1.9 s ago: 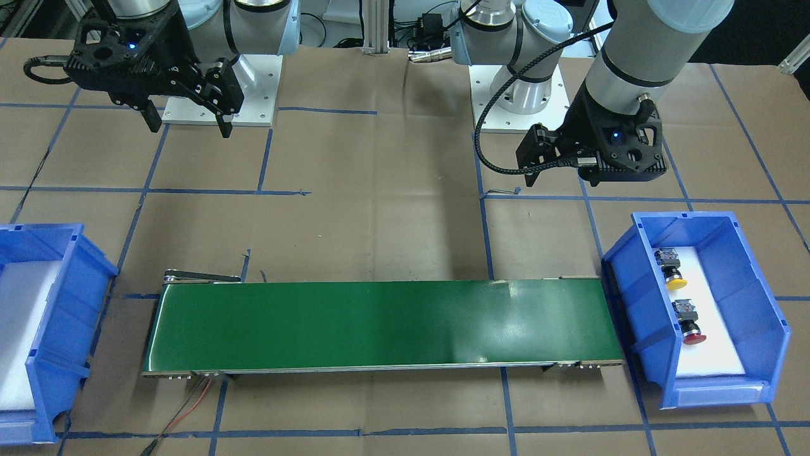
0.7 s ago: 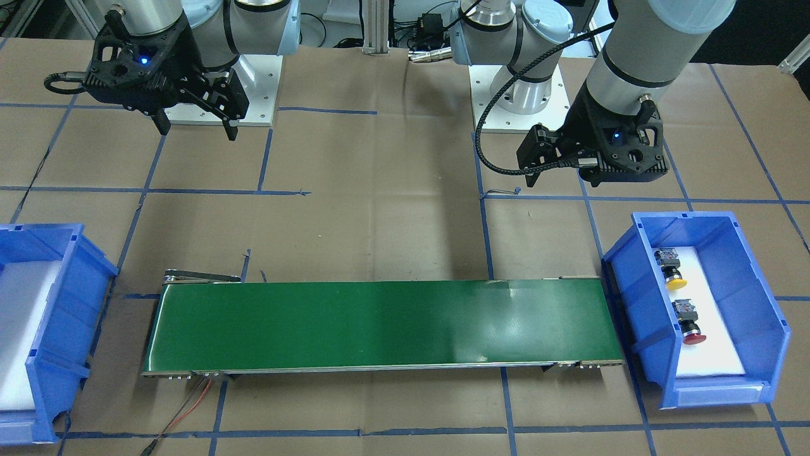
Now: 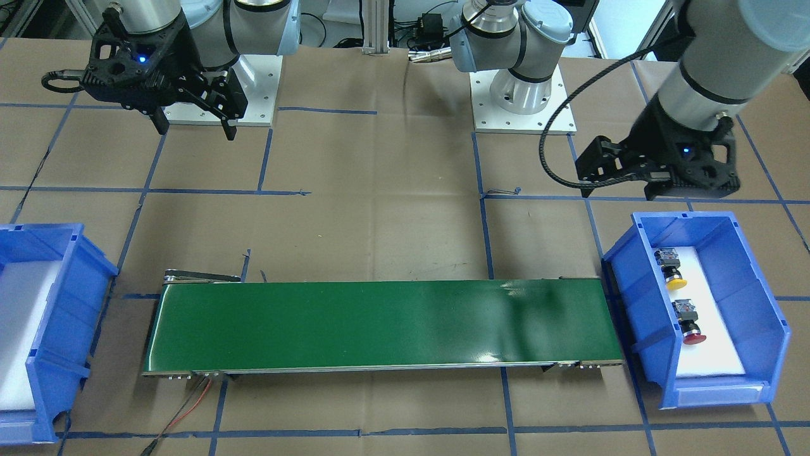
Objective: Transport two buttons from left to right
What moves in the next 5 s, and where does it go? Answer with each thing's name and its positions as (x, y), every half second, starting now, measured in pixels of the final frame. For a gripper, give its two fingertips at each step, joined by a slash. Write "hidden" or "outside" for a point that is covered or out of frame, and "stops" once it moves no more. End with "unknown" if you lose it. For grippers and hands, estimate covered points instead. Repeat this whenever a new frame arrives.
yellow push button: (671, 267) (671, 267) (671, 267) (671, 267) (671, 267) (671, 267) (671, 267) (673, 266) (699, 257) (724, 247) (732, 244)
robot's left gripper: (678, 197)/(621, 194) (750, 190)/(698, 187) (762, 202)/(712, 198) (748, 223)/(701, 221) (727, 244)/(683, 242) (704, 260)/(662, 259) (690, 266)/(649, 265) (687, 267)/(647, 267) (672, 269)/(654, 269) (698, 260)/(679, 260) (749, 237)/(728, 236)

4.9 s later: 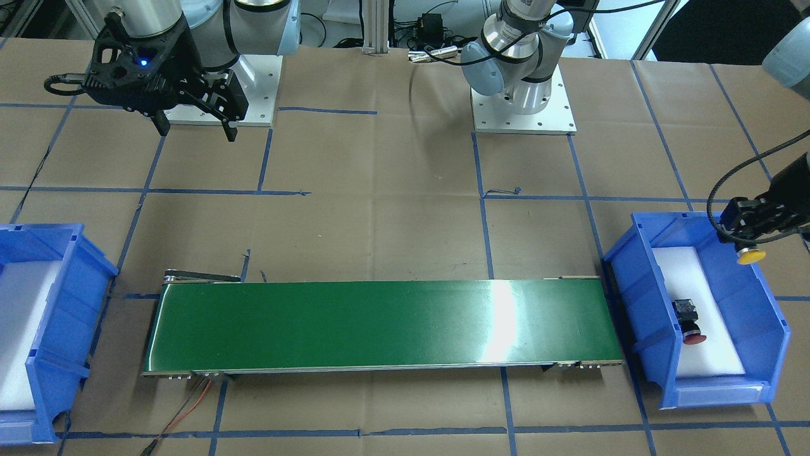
yellow push button: (744, 239) (688, 262) (631, 285) (583, 305) (547, 319) (536, 321) (526, 322) (513, 322) (498, 322) (485, 322) (473, 322)
robot's left gripper: (740, 240)/(719, 239) (737, 249)/(714, 248) (657, 271)/(632, 269) (577, 307)/(552, 306) (547, 315)/(525, 314) (540, 318)/(518, 317) (560, 319)/(513, 317) (592, 303)/(535, 301) (607, 252)/(546, 248) (640, 248)/(579, 242) (723, 248)/(663, 241)

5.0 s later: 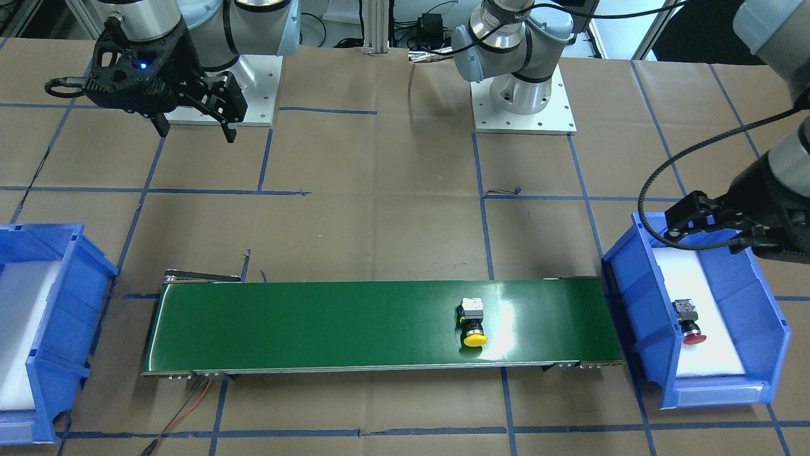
yellow push button: (472, 322) (461, 322) (449, 323) (435, 323) (421, 323) (411, 323) (399, 323) (384, 324) (368, 324) (353, 324) (339, 324)
red push button: (687, 322) (687, 322) (687, 322) (687, 322) (687, 322) (688, 322) (691, 321) (696, 321) (703, 304) (711, 283) (706, 268)
robot's left gripper: (729, 248)/(670, 241) (770, 253)/(717, 249) (760, 284)/(711, 281) (735, 308)/(688, 306) (719, 323)/(673, 321) (712, 328)/(669, 326) (702, 330)/(675, 329) (708, 332)/(691, 331) (733, 309)/(715, 308) (755, 271)/(736, 270) (711, 281)/(690, 280)

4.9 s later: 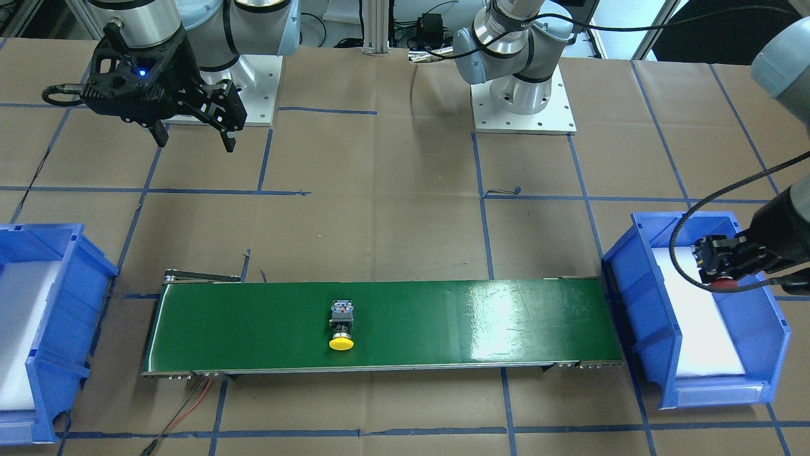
yellow push button: (340, 324) (332, 324) (323, 324) (308, 325) (294, 326) (280, 326) (268, 327) (260, 327) (219, 316) (173, 301) hidden
red push button: (716, 266) (668, 276) (626, 287) (599, 303) (573, 320) (561, 323) (548, 324) (531, 324) (518, 326) (506, 326) (495, 326)
robot's left gripper: (726, 278)/(705, 277) (649, 292)/(629, 293) (606, 307)/(587, 308) (591, 326)/(574, 327) (579, 332)/(561, 332) (592, 333)/(551, 333) (615, 307)/(560, 308) (598, 242)/(539, 241) (588, 194)/(530, 193) (583, 182)/(526, 181) (582, 182)/(526, 181)
robot's right gripper: (231, 152)/(170, 148) (232, 210)/(172, 206) (237, 275)/(177, 271) (278, 298)/(224, 299) (286, 319)/(235, 319) (287, 337)/(235, 336) (290, 332)/(241, 331) (282, 328)/(246, 327) (252, 325)/(230, 325) (134, 291)/(108, 289) outside

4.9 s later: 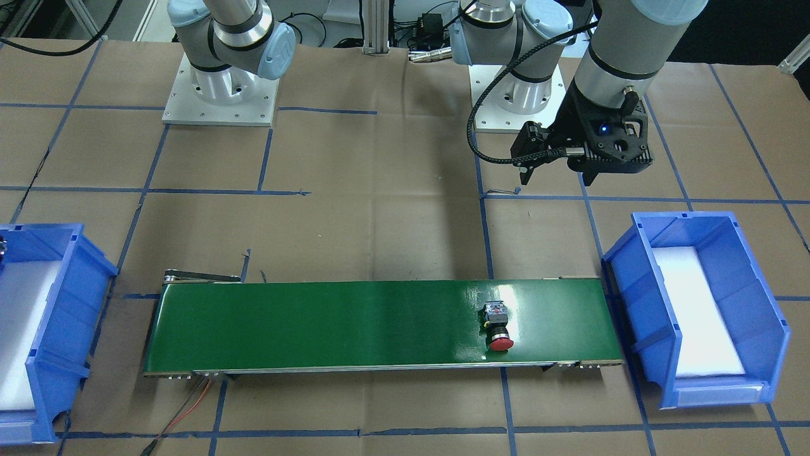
yellow push button: hidden hidden (6, 285) (16, 286) (31, 287) (39, 288) stops
red push button: (497, 326) (486, 326) (474, 327) (462, 327) (448, 327) (436, 327) (424, 327) (411, 328) (397, 328) (383, 328) (370, 328)
robot's right gripper: (3, 268)/outside outside (18, 285)/outside (45, 293)/(24, 293) (56, 291)/(34, 291) (57, 294)/(18, 294) (27, 298)/outside outside (60, 265)/outside (193, 247)/(131, 236) (241, 236)/(179, 229)

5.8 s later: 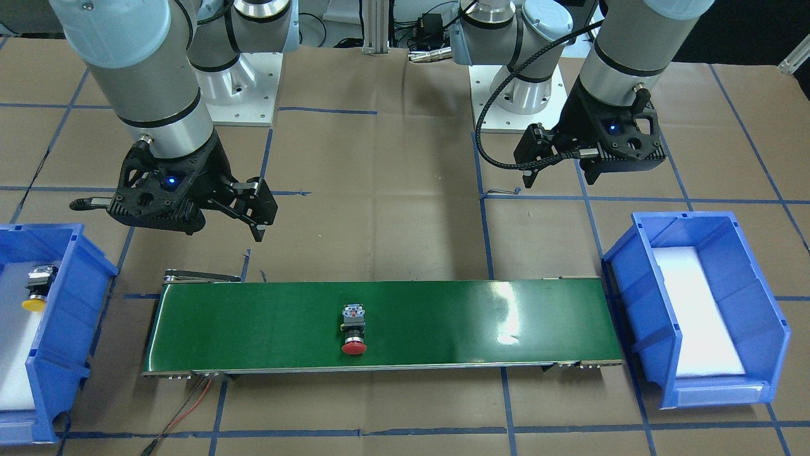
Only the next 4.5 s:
red push button: (353, 329) (339, 329) (325, 329) (309, 330) (294, 330) (280, 331) (256, 329) (201, 316) (145, 303) (110, 295)
robot's right gripper: (260, 238)/(198, 232) (261, 243)/(201, 236) (266, 270)/(208, 265) (275, 306)/(220, 301) (286, 337)/(232, 332) (297, 337)/(245, 333) (297, 330)/(248, 329) (277, 332)/(250, 332) (222, 319)/(197, 319) (66, 287)/(37, 285)

